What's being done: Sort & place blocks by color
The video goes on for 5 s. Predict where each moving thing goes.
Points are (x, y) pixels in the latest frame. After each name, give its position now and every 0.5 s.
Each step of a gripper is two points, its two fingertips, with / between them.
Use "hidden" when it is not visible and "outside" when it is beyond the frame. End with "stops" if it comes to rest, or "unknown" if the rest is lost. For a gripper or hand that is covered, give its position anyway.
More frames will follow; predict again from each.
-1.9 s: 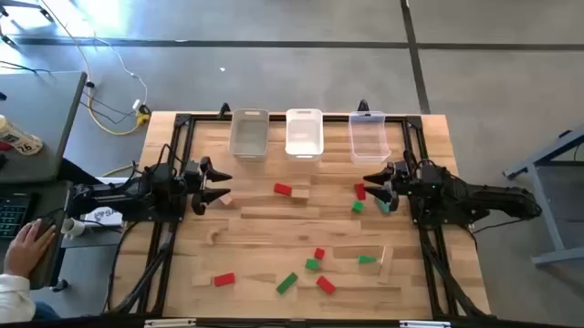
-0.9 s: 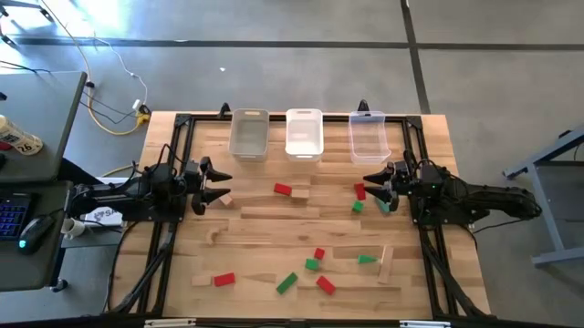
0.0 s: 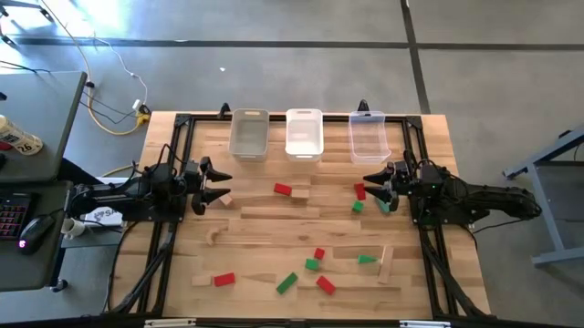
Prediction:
robot's right gripper: (363, 188)/(363, 179) (363, 188)/(363, 179) (363, 188)/(363, 179) (363, 188)/(363, 179) (363, 188)/(363, 179) (363, 185)/(364, 176) (370, 174)/(369, 166) (382, 169)/(389, 163) (378, 182)/(388, 177) (378, 192)/(390, 187) (380, 198)/(391, 192)

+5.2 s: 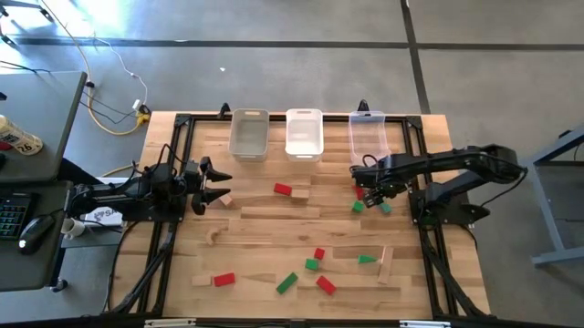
teal green block: (382, 204) (382, 204) (382, 204) (382, 204) (384, 203) (383, 205) (374, 197) (360, 167) (360, 130) (368, 122) (361, 136)
robot's right gripper: (379, 199)/(391, 194) (376, 203)/(387, 197) (376, 204)/(386, 197) (376, 202)/(384, 195) (380, 200)/(383, 198) (379, 204)/(382, 202) (369, 191)/(373, 190) (355, 158)/(358, 157) (361, 121)/(364, 121) (367, 113)/(371, 112) (362, 132)/(366, 132)

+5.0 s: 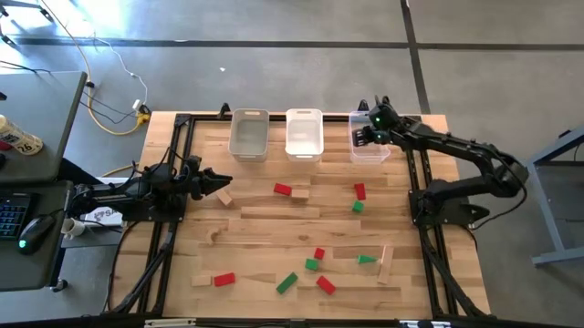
teal green block: (361, 136) (361, 143) (358, 146) stops
robot's left gripper: (233, 179)/(231, 183) (232, 176)/(229, 179) (228, 171)/(227, 177) (229, 176)/(230, 184) (235, 175)/(236, 187) (232, 178)/(236, 189) (222, 188)/(225, 200) (226, 187)/(222, 199) stops

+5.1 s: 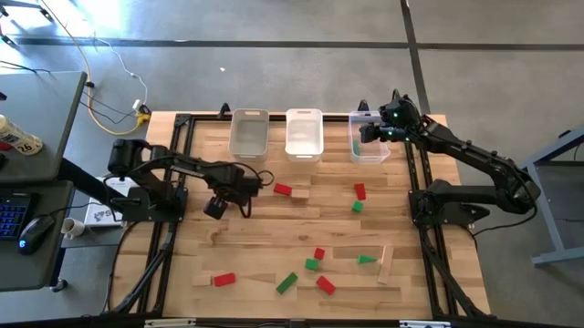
wooden arch block: (224, 197) (233, 186) (243, 176) (253, 166) hidden hidden hidden hidden (254, 134) stops
robot's left gripper: (227, 190)/(221, 201) (223, 197)/(221, 202) (235, 194)/(234, 200) (251, 159)/(253, 165) (248, 128)/(251, 133) (246, 130)/(250, 133) (248, 131)/(253, 135) (248, 132)/(256, 138) (247, 127)/(256, 134) (244, 130)/(252, 137) (252, 147)/(258, 154)
robot's right gripper: (360, 130)/(366, 129) (359, 131)/(366, 130) (355, 136)/(361, 134) (348, 152)/(352, 148) (345, 180)/(349, 176) (347, 194)/(351, 191) (361, 200)/(368, 199) (362, 200)/(369, 199) (358, 205)/(367, 199) (358, 206)/(363, 195) (357, 211)/(361, 199)

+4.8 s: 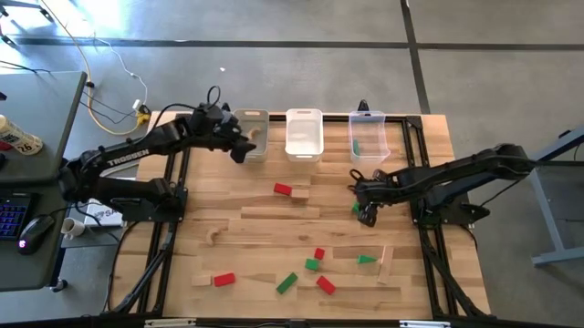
robot's left gripper: (249, 141)/(256, 147) (254, 153)/(260, 161) stops

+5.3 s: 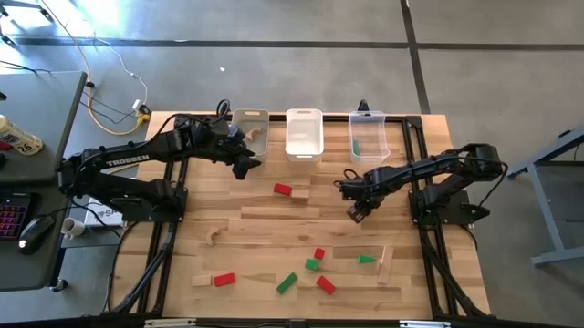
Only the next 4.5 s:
robot's left gripper: (255, 155)/(260, 163) (253, 158)/(259, 167) (247, 170)/(254, 180) (236, 183)/(242, 194) (231, 191)/(237, 203) (227, 203)/(231, 215) (217, 219)/(221, 233) (206, 239)/(209, 253) (210, 267)/(211, 282) (220, 274)/(222, 289)
robot's right gripper: (364, 209)/(368, 205) (359, 188)/(364, 185) (362, 154)/(368, 152) (368, 137)/(374, 136) (365, 149)/(371, 147) (363, 146)/(372, 144) (356, 144)/(366, 142) (343, 156)/(353, 152) (343, 159)/(352, 154) (343, 160)/(351, 155)

